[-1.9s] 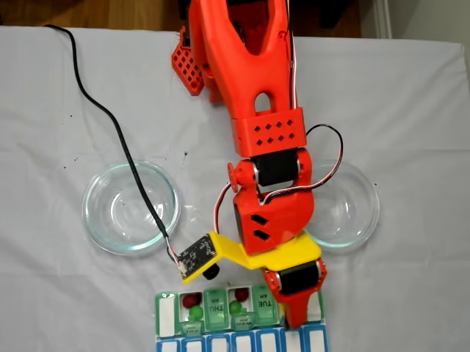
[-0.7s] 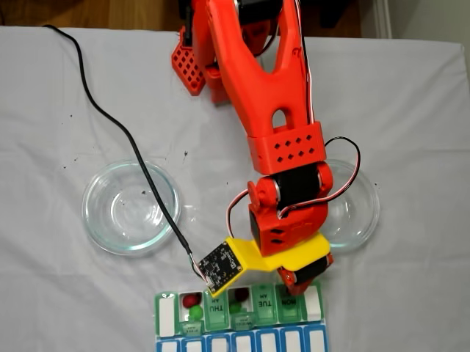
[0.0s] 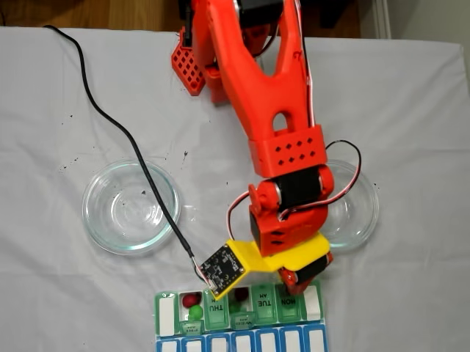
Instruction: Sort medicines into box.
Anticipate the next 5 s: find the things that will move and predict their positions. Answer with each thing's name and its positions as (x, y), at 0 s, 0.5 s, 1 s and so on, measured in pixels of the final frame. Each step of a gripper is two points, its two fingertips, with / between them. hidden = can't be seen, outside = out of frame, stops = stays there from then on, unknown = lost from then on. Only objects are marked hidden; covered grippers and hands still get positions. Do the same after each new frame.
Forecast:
green WED pillbox lid: (243, 321) (243, 321) (243, 321) (243, 321) (242, 318) (241, 310) stops
green FRI pillbox lid: (192, 328) (192, 328) (192, 328) (192, 328) (192, 328) (192, 328) (192, 328) (192, 328) (192, 328) (192, 323) (192, 318)
gripper: (288, 276)/(288, 276) (286, 273)/(286, 273) (270, 350)/(270, 350) (240, 343)/(240, 343) (244, 322)/(244, 322) (240, 303)/(240, 303) (239, 296)/(239, 296) (238, 296)/(238, 296) (220, 344)/(220, 344) (182, 340)/(182, 340) (191, 310)/(191, 310)

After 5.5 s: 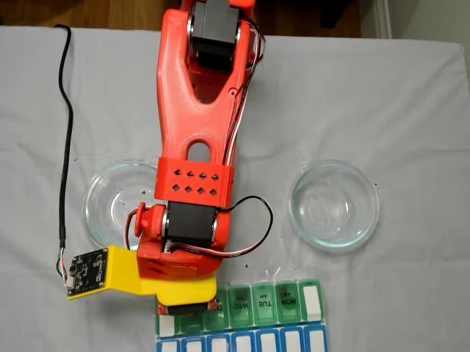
gripper: (183, 302)/(183, 302) (187, 295)/(187, 295) (195, 284)/(195, 284) (189, 284)/(189, 284) (201, 254)/(201, 254) (233, 172)/(233, 172) (219, 153)/(219, 153) (214, 154)/(215, 158) (214, 153)/(214, 154) stops

